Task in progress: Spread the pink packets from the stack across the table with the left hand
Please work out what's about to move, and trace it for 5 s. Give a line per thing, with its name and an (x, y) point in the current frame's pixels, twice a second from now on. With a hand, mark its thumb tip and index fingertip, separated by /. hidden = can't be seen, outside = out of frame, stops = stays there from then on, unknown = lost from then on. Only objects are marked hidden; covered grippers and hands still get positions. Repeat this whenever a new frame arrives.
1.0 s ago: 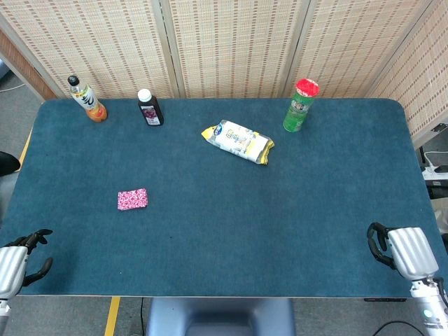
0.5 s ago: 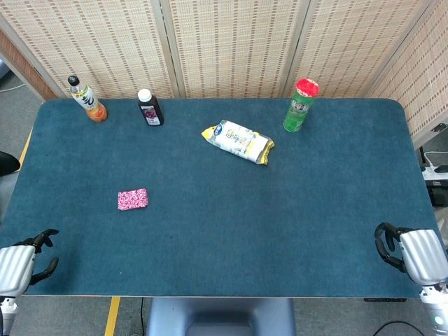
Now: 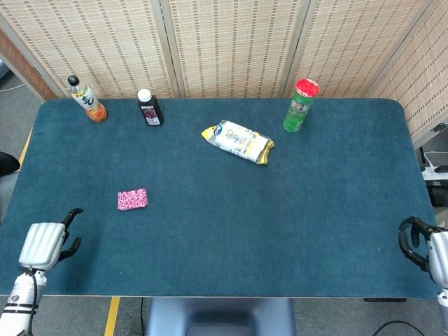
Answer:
pink patterned packet: (132, 199) (132, 199) (132, 199) (132, 199) (132, 199) (133, 199) (129, 202) (105, 217) (97, 225) stops
left robot hand: (80, 239)/(83, 210) (107, 222)/(106, 192) (123, 216)/(117, 188) (133, 213)/(127, 185) (135, 210)/(129, 186) (134, 208)/(130, 189) (128, 210)/(126, 193) (104, 226)/(102, 208) (97, 234)/(94, 214) (109, 231)/(104, 201) (135, 218)/(131, 191)

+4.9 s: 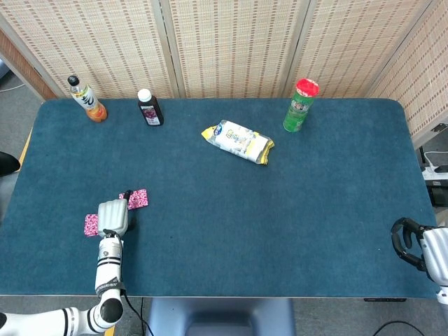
pink patterned packet: (133, 200) (133, 200) (135, 199) (135, 198) (135, 199) (135, 200) (131, 208) (106, 232) (90, 253) (96, 254) (101, 256)
left robot hand: (134, 219)/(131, 191) (137, 213)/(132, 189) (138, 210)/(135, 187) (139, 208)/(136, 187) (139, 208)/(137, 189) (139, 208)/(138, 192) (135, 216)/(135, 200) (109, 242)/(110, 224) (97, 263)/(93, 244) (102, 265)/(99, 244) (105, 266)/(102, 246)

